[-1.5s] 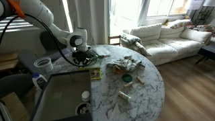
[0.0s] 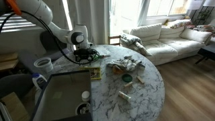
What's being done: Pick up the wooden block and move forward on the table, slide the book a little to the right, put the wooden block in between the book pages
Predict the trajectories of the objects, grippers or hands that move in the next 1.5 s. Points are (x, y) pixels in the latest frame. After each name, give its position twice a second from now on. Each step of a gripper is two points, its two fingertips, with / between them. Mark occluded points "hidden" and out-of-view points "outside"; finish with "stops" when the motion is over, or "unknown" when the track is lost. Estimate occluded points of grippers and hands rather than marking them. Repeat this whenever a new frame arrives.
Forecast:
gripper: (90, 65)/(81, 66) (92, 57)/(82, 57) (91, 51)/(82, 50) (84, 51)/(79, 49)

